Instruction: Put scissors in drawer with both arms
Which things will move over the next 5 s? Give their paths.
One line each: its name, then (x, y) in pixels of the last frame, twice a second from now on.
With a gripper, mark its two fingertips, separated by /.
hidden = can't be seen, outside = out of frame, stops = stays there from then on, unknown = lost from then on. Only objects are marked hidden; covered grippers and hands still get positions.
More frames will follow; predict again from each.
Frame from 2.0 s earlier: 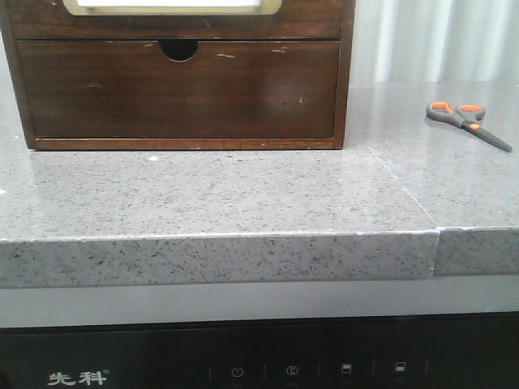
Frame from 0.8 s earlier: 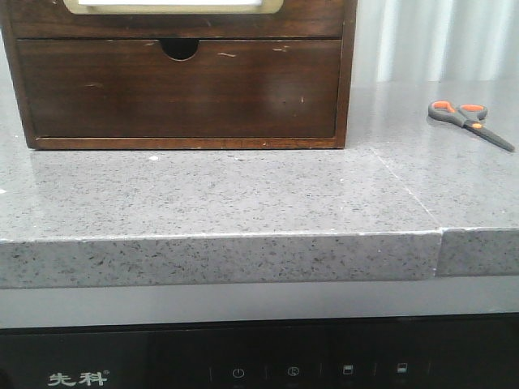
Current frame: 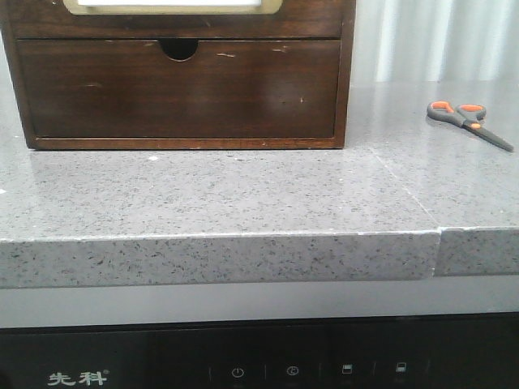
wooden drawer with white handle: (175, 16) (175, 16) (175, 16) (175, 16) (175, 16) (175, 16) (175, 16) (175, 16) (181, 22) (188, 28) (188, 30)
left gripper: outside outside outside outside (40, 34)/(36, 29) (72, 29)/(67, 24) (105, 23)/(99, 18) (106, 19)/(101, 15) (62, 28)/(57, 23) (24, 43)/(19, 36) (28, 52)/(23, 45)

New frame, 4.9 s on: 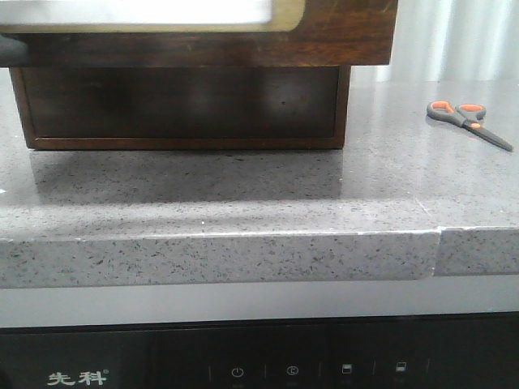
grey and orange scissors: (465, 122) (465, 122) (465, 122) (465, 122) (465, 122) (465, 122) (465, 122) (466, 122) (467, 122) (479, 20) hidden
right gripper: outside outside outside outside outside outside outside (478, 133)/(502, 129) (482, 135)/(494, 134) (496, 34)/(510, 37) outside

